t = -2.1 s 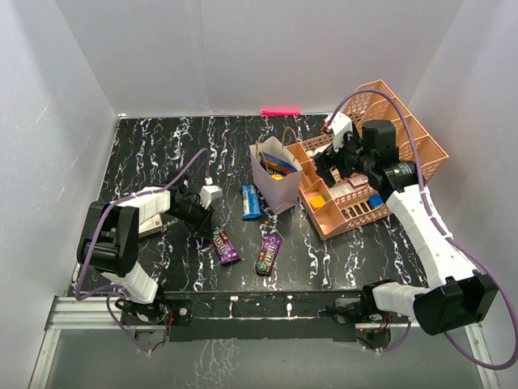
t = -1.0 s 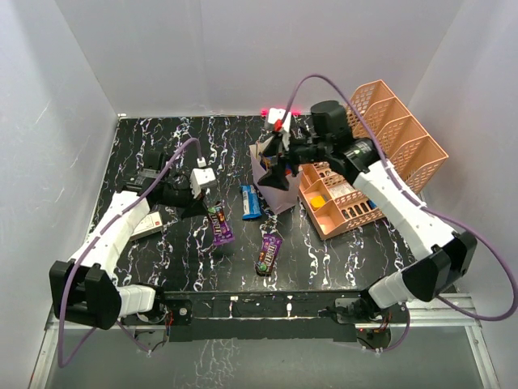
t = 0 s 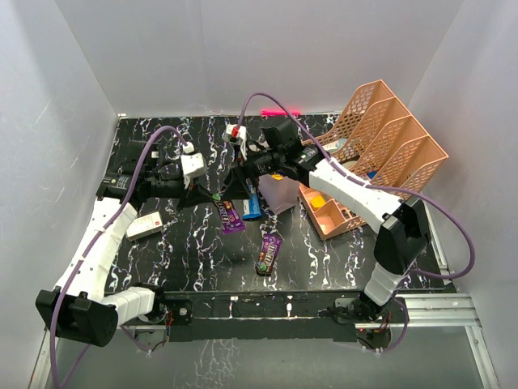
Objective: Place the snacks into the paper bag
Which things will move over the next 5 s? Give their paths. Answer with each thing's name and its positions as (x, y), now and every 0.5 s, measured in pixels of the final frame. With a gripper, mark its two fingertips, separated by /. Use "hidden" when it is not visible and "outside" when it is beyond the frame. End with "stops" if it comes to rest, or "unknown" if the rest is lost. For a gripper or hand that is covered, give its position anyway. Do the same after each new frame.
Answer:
purple M&M's packet: (229, 213) (230, 208) (243, 188) (274, 137) (283, 134) (278, 146) hidden (277, 162) stops
robot's left gripper: (214, 197)/(214, 199) (213, 194)/(214, 196) (199, 178)/(209, 198) (185, 168)/(203, 189) (185, 171)/(203, 192) (184, 173)/(202, 194) (183, 173)/(202, 193) (184, 173)/(202, 194) (187, 179)/(205, 199) (205, 191)/(223, 203) (231, 204)/(247, 211)
robot's right gripper: (221, 197)/(224, 183) (220, 194)/(220, 192) (232, 182)/(233, 181) (280, 113)/(282, 111) (282, 120)/(283, 119) (272, 133)/(274, 131) (274, 144)/(276, 142) (276, 148)/(283, 143) (273, 158)/(288, 138) (291, 174)/(307, 151) (310, 174)/(327, 154)

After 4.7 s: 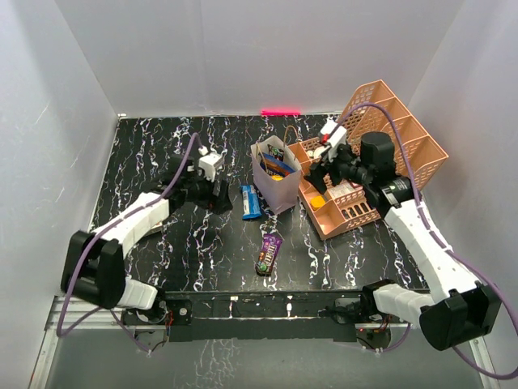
blue snack packet: (250, 202) (250, 202) (250, 202) (248, 200) (245, 197) (232, 187) (224, 176) (224, 186) (224, 191) (227, 188) (234, 181)
robot's left gripper: (215, 197)/(233, 207) (237, 202)/(251, 209) (243, 205)/(252, 209) (246, 207)/(249, 208) (243, 203)/(244, 203) (230, 190)/(231, 191) (219, 179)/(220, 180) (219, 196)/(219, 197) (221, 195)/(221, 196) (223, 191)/(223, 193) (217, 179)/(220, 195)
robot's right gripper: (304, 175)/(321, 155) (309, 174)/(327, 154) (310, 174)/(328, 155) (309, 175)/(326, 155) (307, 176)/(323, 157) (295, 164)/(308, 141) (251, 173)/(257, 147) (236, 182)/(237, 160) (233, 190)/(232, 175) (231, 184)/(231, 178) (238, 175)/(239, 171)

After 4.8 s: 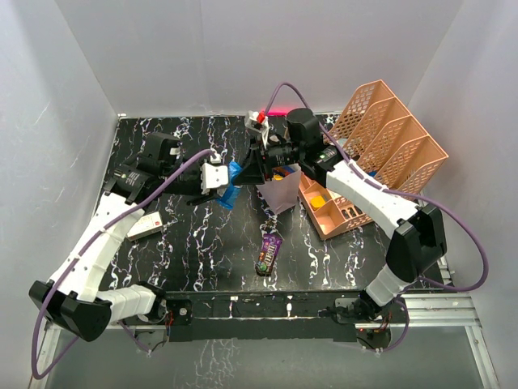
blue snack packet: (229, 186) (245, 172) (261, 159) (274, 149) (267, 157) (265, 160) stops
robot's left gripper: (221, 185)/(222, 196) (206, 173)/(213, 193) (201, 169)/(211, 191) (201, 170)/(211, 191) (201, 170)/(211, 191) (201, 170)/(211, 192) (201, 171)/(211, 193) (201, 174)/(211, 196) (200, 174)/(210, 196) (199, 175)/(211, 200) (206, 194)/(221, 214)
robot's right gripper: (232, 180)/(232, 177) (267, 148)/(268, 144) (287, 129)/(289, 126) (273, 144)/(275, 142) (262, 156)/(264, 154) (259, 155)/(261, 153) (256, 158)/(266, 149) (259, 150)/(268, 141) (258, 155)/(261, 152) (260, 154)/(264, 149) (280, 156)/(300, 134)

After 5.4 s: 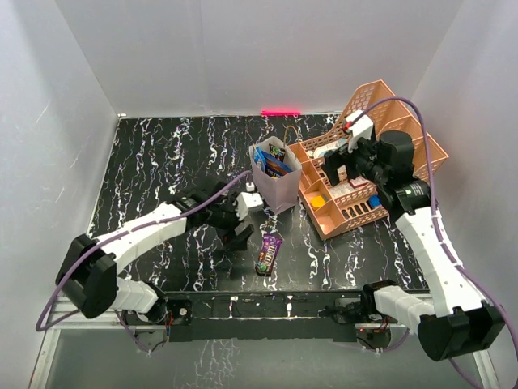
purple M&M's packet: (268, 254) (268, 254) (269, 254) (270, 254) (269, 244) (274, 204) (290, 142) (295, 138) (281, 137) (280, 156) hidden
robot's left gripper: (238, 226)/(247, 249) (253, 251)/(262, 267) (261, 259)/(266, 268) (262, 261)/(262, 262) (257, 253)/(257, 255) (267, 202)/(267, 204) (278, 155)/(278, 156) (276, 137)/(276, 139) (265, 132)/(265, 133) (264, 143)/(263, 144) (271, 136)/(262, 148)
robot's right gripper: (322, 165)/(348, 147) (329, 166)/(355, 150) (330, 168)/(356, 152) (329, 169)/(355, 154) (329, 168)/(355, 153) (338, 164)/(365, 151) stops

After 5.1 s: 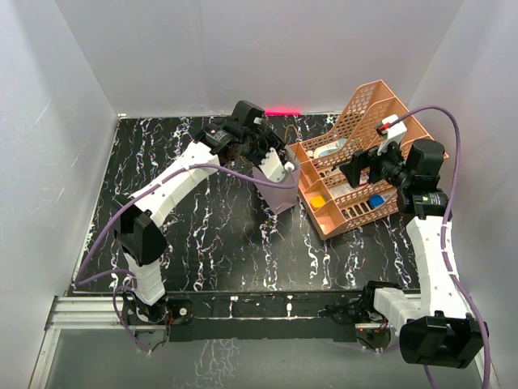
robot's left gripper: (272, 133)/(263, 147) (259, 102)/(260, 132) (175, 116)/(202, 135) (135, 147)/(166, 149) (132, 151)/(163, 150) (121, 136)/(155, 137) (118, 136)/(153, 136) (118, 142)/(154, 144) (118, 145)/(154, 146) stops
robot's right gripper: (341, 165)/(368, 152) (337, 165)/(361, 153) (336, 158)/(361, 146) (322, 144)/(347, 133) (335, 147)/(364, 139) (360, 131)/(396, 122) (353, 139)/(388, 125) (361, 138)/(397, 129) (366, 138)/(402, 131) stops

